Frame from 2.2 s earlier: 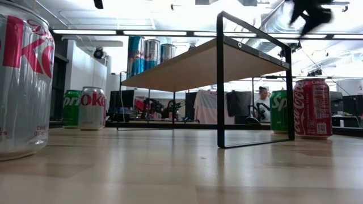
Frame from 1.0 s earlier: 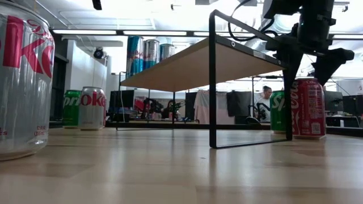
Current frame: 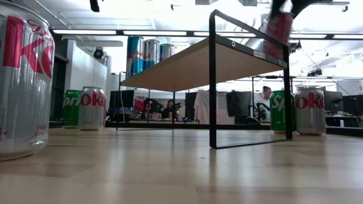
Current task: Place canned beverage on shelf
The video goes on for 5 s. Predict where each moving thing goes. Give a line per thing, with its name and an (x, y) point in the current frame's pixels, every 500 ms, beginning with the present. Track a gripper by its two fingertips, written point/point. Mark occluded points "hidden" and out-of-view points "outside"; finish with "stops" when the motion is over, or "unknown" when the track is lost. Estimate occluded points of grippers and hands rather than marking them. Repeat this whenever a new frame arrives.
red Coca-Cola can: (278, 37) (235, 31) (215, 30) (211, 31) (210, 31) (210, 31) (206, 31) (199, 31) (197, 31) (186, 36) (175, 43)
robot's right gripper: (271, 19)/(284, 25) outside/(229, 13) (211, 14)/(217, 27) (206, 12)/(213, 29) outside/(214, 10) (261, 15)/(261, 20) (230, 47)/(230, 47) (220, 48)/(220, 48) (219, 33)/(219, 33) (197, 42)/(197, 42) (175, 46)/(175, 46)

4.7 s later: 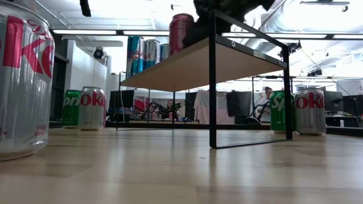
red Coca-Cola can: (182, 39) (175, 44) (169, 45) (160, 46) (158, 47) (154, 50) (151, 53) stops
robot's left gripper: outside outside outside outside outside outside outside outside (140, 45)/(140, 45) (145, 52)/(145, 52) (136, 30)/(136, 30)
robot's right gripper: (183, 44)/(183, 44) (190, 55)/(190, 55) (185, 55)/(185, 55) (175, 56)/(175, 56) (167, 52)/(167, 52) (157, 48)/(157, 48) (161, 45)/(161, 45) (170, 52)/(170, 52) (167, 52)/(167, 52) (164, 50)/(164, 50) (168, 56)/(168, 56)

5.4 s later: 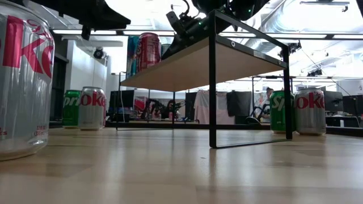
red Coca-Cola can: (96, 110) (96, 110) (96, 110) (96, 110) (96, 110) (97, 110) (97, 109) (100, 104) (102, 99) (104, 95) hidden
robot's left gripper: (128, 20)/(128, 20) (126, 20)/(126, 20) outside (104, 1)/outside (95, 61)/(107, 60) (93, 81)/(106, 81) (91, 92)/(105, 93) (91, 93)/(103, 94) (95, 91)/(101, 91) (98, 70)/(104, 69) (104, 31)/(109, 29)
robot's right gripper: (163, 57)/(163, 57) (164, 56)/(164, 56) (203, 10)/(203, 10) (213, 1)/(213, 1) (221, 15)/(221, 15) stops

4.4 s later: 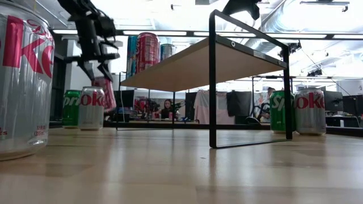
red Coca-Cola can: (104, 95) hidden hidden hidden (175, 18) (175, 36) (181, 37) stops
robot's left gripper: (96, 76)/(103, 76) (102, 42)/(108, 40) outside outside outside (179, 19)/(179, 14) (183, 21)/(183, 15) (183, 5)/outside outside outside outside
robot's right gripper: (221, 15)/(221, 15) (222, 16)/(222, 16) (219, 13)/(219, 13) (228, 4)/(228, 4) (232, 9)/(232, 9) (232, 9)/(232, 9) (232, 9)/(232, 9) (232, 9)/(232, 9) (232, 9)/(232, 9) (239, 17)/(239, 17) (246, 18)/(246, 18)

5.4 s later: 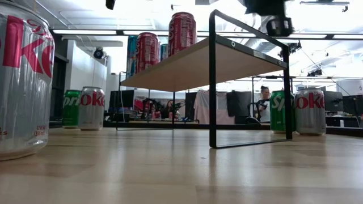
red Coca-Cola can: (183, 38) (183, 38) (183, 38) (181, 40) (176, 50) (171, 54) stops
robot's right gripper: (241, 16)/(241, 16) outside (178, 13)/(178, 13) (183, 38)/(183, 38) (183, 46)/(183, 46) (179, 45)/(179, 45) (172, 48)/(172, 48) (196, 16)/(196, 16) outside outside outside

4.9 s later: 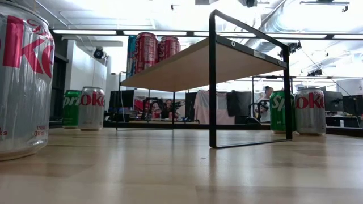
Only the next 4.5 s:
robot's right gripper: outside outside outside outside (230, 8)/(230, 8) (234, 15)/(234, 15) (235, 19)/(235, 19) stops

